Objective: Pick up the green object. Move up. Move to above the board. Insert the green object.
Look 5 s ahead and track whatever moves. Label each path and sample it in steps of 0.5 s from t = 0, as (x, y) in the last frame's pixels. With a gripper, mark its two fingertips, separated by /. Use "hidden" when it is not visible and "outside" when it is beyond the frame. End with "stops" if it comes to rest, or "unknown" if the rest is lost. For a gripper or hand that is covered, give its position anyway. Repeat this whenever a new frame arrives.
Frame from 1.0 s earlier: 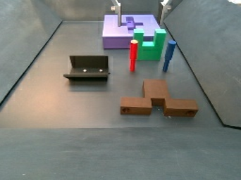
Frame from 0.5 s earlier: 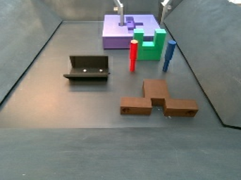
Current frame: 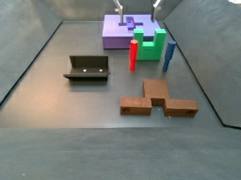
green U-shaped block: (149, 45) (149, 45) (149, 45) (148, 44) (147, 44) (147, 44) (149, 38) (151, 25) hidden hidden hidden
gripper: (122, 22)/(151, 21) (121, 28)/(147, 27) (122, 34)/(147, 33) (128, 41)/(143, 40) (128, 40)/(139, 40) (128, 40)/(139, 40) (131, 41)/(142, 40) (132, 27)/(143, 27) outside outside outside

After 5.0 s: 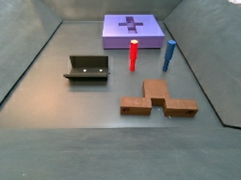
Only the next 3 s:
green U-shaped block: hidden hidden hidden (131, 3) (130, 9) (131, 12) (132, 14)
gripper: outside outside outside outside (116, 4)/(125, 4) (116, 6)/(125, 6) (118, 9)/(127, 8)

